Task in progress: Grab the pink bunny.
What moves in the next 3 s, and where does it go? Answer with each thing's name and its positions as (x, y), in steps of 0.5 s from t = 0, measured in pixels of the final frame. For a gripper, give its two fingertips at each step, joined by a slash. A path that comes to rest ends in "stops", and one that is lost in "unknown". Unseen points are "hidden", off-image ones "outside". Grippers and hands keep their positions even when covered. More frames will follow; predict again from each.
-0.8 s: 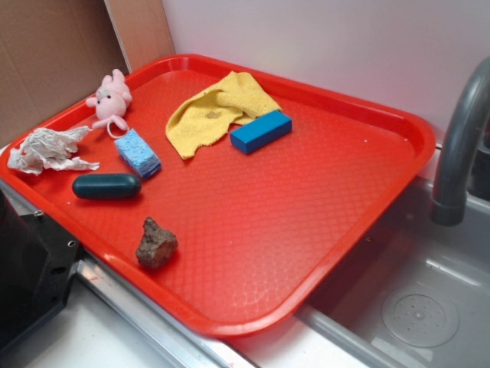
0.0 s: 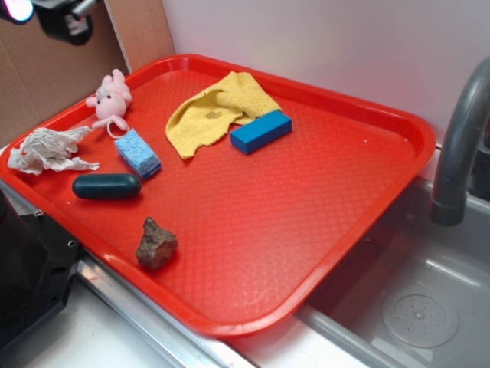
pink plush bunny: (112, 101) (112, 101) (112, 101) (106, 102) (103, 71) (107, 6) hidden
robot's right gripper: (26, 24)/(73, 41) (57, 59)/(116, 56) (82, 97)/(134, 89) (97, 112)/(144, 107) (103, 97)/(137, 97) (114, 2)/(150, 8) outside

